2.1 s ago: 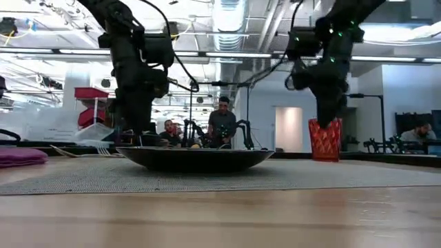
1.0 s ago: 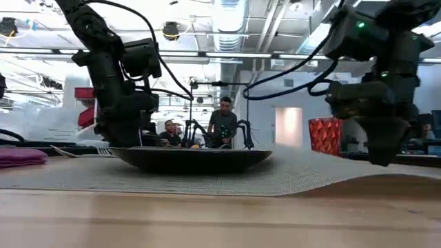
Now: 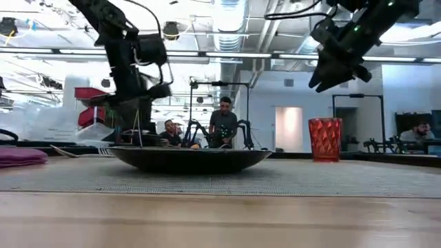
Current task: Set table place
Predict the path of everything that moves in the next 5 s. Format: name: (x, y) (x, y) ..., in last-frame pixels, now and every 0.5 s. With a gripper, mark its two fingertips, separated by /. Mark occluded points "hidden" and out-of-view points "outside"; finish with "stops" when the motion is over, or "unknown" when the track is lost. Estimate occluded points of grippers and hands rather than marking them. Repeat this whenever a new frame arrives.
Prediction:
silver fork: (124, 154) (124, 154) (125, 154) (128, 154) (130, 154) (134, 154) (134, 154) (135, 154) (140, 150) (128, 122) (65, 72)
left gripper: (124, 131)/(146, 130) (115, 141)/(132, 140) (113, 148)/(127, 147) (116, 152)/(126, 151) (121, 152)/(129, 151) (135, 134)/(143, 134) (143, 130)/(150, 130) (140, 151)/(150, 151) (142, 152)/(146, 152) (130, 127)/(134, 127) (78, 84)/(82, 84)
right gripper: (309, 87)/(318, 92) (308, 93)/(316, 97) (308, 98)/(315, 102) (308, 102)/(315, 107) (307, 106)/(314, 110) (306, 106)/(313, 110) (303, 105)/(310, 109) (305, 108)/(312, 112) stops

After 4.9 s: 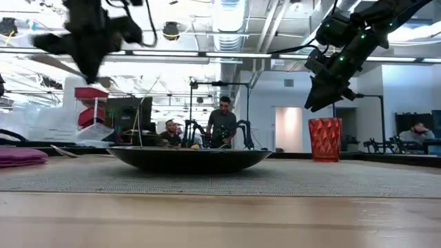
silver fork: (72, 71) (36, 77) (8, 82) (7, 90) hidden hidden (7, 150) (1, 147) stops
folded purple napkin: (18, 157) (18, 157) (18, 157) (18, 157) (19, 157) (25, 158) (30, 159) (14, 156) stops
left gripper: (88, 83)/(92, 83) (39, 91)/(41, 91) (0, 98)/(0, 98) (0, 115)/(0, 115) (0, 149)/(0, 149) (0, 147)/(0, 147) (0, 145)/(0, 145) (0, 148)/(0, 147) (0, 127)/(0, 126) (0, 123)/(1, 121) (0, 119)/(3, 117)

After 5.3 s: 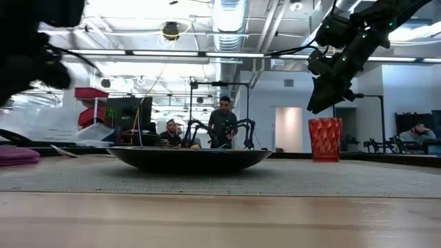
left gripper: (0, 117)/(3, 114) (106, 133)/(115, 132) (112, 143)/(122, 141) (112, 156)/(123, 154) (130, 154)/(141, 153) (148, 146)/(157, 144) (147, 153)/(155, 153) (146, 156)/(154, 155) (157, 156)/(164, 155) (176, 156)/(183, 155) (182, 156)/(189, 155)
right gripper: (307, 110)/(314, 114) (303, 106)/(309, 110) (293, 100)/(297, 104) (280, 94)/(283, 97) (284, 97)/(287, 100) stops

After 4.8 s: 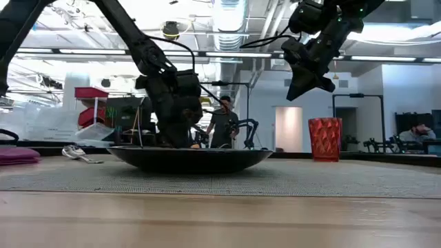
gray woven placemat: (214, 177) (214, 177) (214, 177) (214, 177) (214, 177) (214, 177) (227, 178) (249, 178) (254, 178) (258, 181) (267, 187)
black plate: (189, 159) (189, 159) (189, 159) (189, 159) (189, 159) (189, 159) (197, 159) (211, 159) (214, 158) stops
silver table knife: hidden hidden hidden hidden hidden hidden hidden hidden (248, 159) (257, 160) (277, 162)
left gripper: (181, 156)/(188, 155) (184, 156)/(191, 156) (214, 140)/(220, 138) (170, 103)/(174, 101) (172, 84)/(176, 82) (172, 80)/(176, 78) (172, 81)/(176, 79) (170, 83)/(174, 81) (169, 83)/(173, 81) (167, 88)/(171, 86) (159, 110)/(165, 108)
right gripper: (287, 99)/(290, 101) (287, 99)/(290, 101) (269, 95)/(272, 98) (231, 131)/(235, 134) (212, 149)/(217, 152) (215, 155)/(220, 157) (241, 157)/(245, 158) (261, 154)/(266, 155) (254, 152)/(259, 154) (268, 158)/(273, 160) (287, 157)/(291, 159)

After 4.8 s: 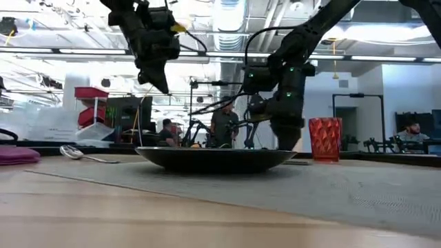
gray woven placemat: (265, 186) (269, 188) (272, 189) (224, 185) (236, 186) stops
black plate: (216, 159) (218, 159) (222, 160) (201, 161) (212, 161) stops
silver spoon: (84, 156) (84, 156) (84, 156) (73, 156) (65, 156) stops
silver table knife: (270, 161) (288, 163) (294, 163) hidden hidden hidden (256, 161) (262, 162) (269, 162) (276, 163) (276, 163)
left gripper: (164, 94)/(169, 93) (152, 134)/(158, 132) (161, 158)/(169, 157) (109, 163)/(115, 162) (138, 155)/(145, 154) (152, 158)/(160, 157) stops
right gripper: (281, 159)/(286, 161) (296, 155)/(300, 156) (314, 155)/(319, 156) (297, 149)/(302, 152) (283, 142)/(287, 145) (272, 154)/(277, 156) (283, 159)/(288, 161) (290, 158)/(295, 160) (296, 156)/(301, 158) (301, 154)/(307, 156) (309, 158)/(314, 161)

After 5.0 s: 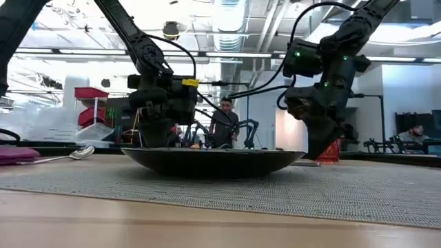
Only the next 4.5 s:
gray woven placemat: (237, 187) (237, 187) (240, 196) (240, 197) (241, 198) (239, 198) (219, 188) (224, 180) (224, 180) (217, 178)
black plate: (213, 162) (213, 162) (196, 162) (192, 162) (188, 162) (184, 162) (182, 161) (178, 158) stops
silver table knife: (276, 163) (278, 163) (295, 166) (312, 168) (328, 171) (331, 172) (302, 167) (288, 165) stops
left gripper: (154, 159)/(162, 158) (154, 159)/(162, 158) (156, 159)/(163, 158) (156, 159)/(164, 158) (156, 159)/(164, 158) (156, 159)/(164, 158) (131, 160)/(139, 159) (137, 154)/(145, 153) (151, 156)/(158, 156) (145, 152)/(153, 151)
right gripper: (309, 158)/(314, 161) (314, 162)/(320, 164) (335, 165)/(342, 167) (377, 168)/(384, 170) (420, 171)/(425, 174) (434, 179)/(440, 181) (374, 171)/(381, 173) (340, 158)/(347, 161) (315, 145)/(320, 147) (320, 163)/(326, 165)

